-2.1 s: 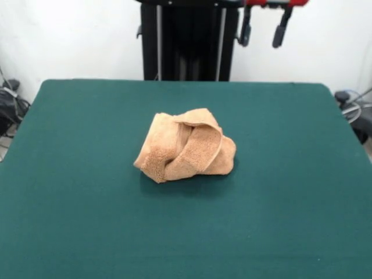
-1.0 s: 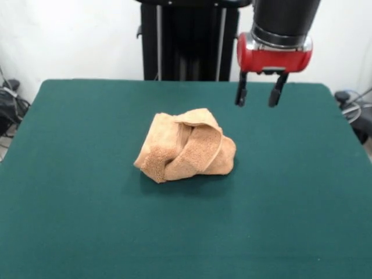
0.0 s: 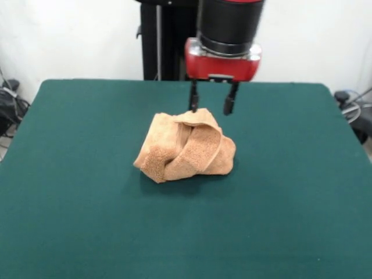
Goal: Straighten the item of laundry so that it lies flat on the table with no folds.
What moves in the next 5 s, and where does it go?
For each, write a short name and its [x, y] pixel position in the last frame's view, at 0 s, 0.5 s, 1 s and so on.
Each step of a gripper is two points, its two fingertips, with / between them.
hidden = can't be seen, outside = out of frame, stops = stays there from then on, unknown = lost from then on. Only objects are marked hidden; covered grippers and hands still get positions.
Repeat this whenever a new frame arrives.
orange towel: [185, 146] [185, 146] [185, 146] [185, 146] [185, 146] [185, 146] [186, 146] [186, 143] [186, 140] stops
gripper: [229, 112]/[205, 111] [201, 112]/[176, 110] [213, 113]/[189, 111] [230, 118]/[206, 119] [233, 129]/[210, 129] [230, 135]/[208, 135] [230, 131]/[209, 132] [232, 121]/[211, 122] [236, 111]/[215, 112] [238, 105]/[216, 106] [229, 108]/[208, 108]

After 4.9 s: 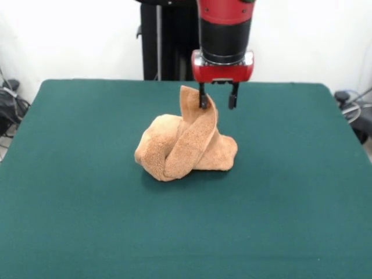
orange towel: [186, 139] [185, 140] [185, 140] [185, 141] [185, 142] [185, 142] [185, 141] [216, 137] [247, 129] [256, 128] [254, 127]
gripper: [231, 107]/[210, 108] [219, 108]/[198, 109] [214, 106]/[193, 107] [213, 106]/[192, 106] [214, 109]/[192, 110] [204, 111]/[204, 111] [209, 108]/[209, 108] [245, 85]/[245, 85] [283, 62]/[283, 62] [266, 64]/[266, 64] [257, 59]/[257, 59]

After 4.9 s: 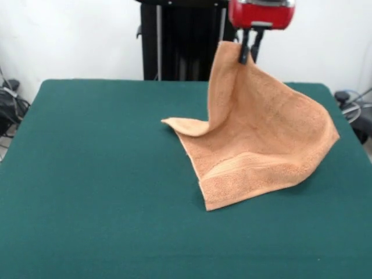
orange towel: [254, 129] [254, 119] [252, 120] [252, 123] [253, 129] [250, 136] [250, 140] stops
gripper: [252, 62]/[252, 62] [277, 49]/[277, 49] [270, 50]/[270, 50] [260, 55]/[260, 55] [265, 52]/[247, 48] [267, 47]/[250, 41] [258, 44]/[241, 36] [237, 44]/[219, 35] [247, 50]/[228, 41] [235, 62]/[216, 54] [231, 74]/[212, 65]

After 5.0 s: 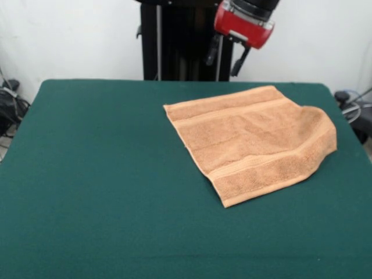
gripper: [231, 74]/[212, 65] [238, 81]/[220, 73] [245, 80]/[227, 73] [255, 72]/[238, 64] [254, 71]/[237, 62] [253, 72]/[236, 63] [251, 80]/[234, 71] [259, 98]/[242, 89] [280, 115]/[263, 106] [289, 126]/[272, 117] [293, 129]/[276, 120]

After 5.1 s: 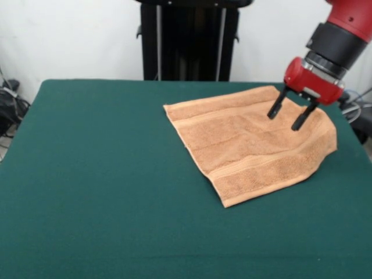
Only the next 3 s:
gripper: [293, 129]/[276, 120] [297, 127]/[280, 118] [302, 127]/[285, 118] [306, 128]/[288, 119] [298, 123]/[279, 114] [288, 117]/[268, 107] [290, 114]/[269, 105]

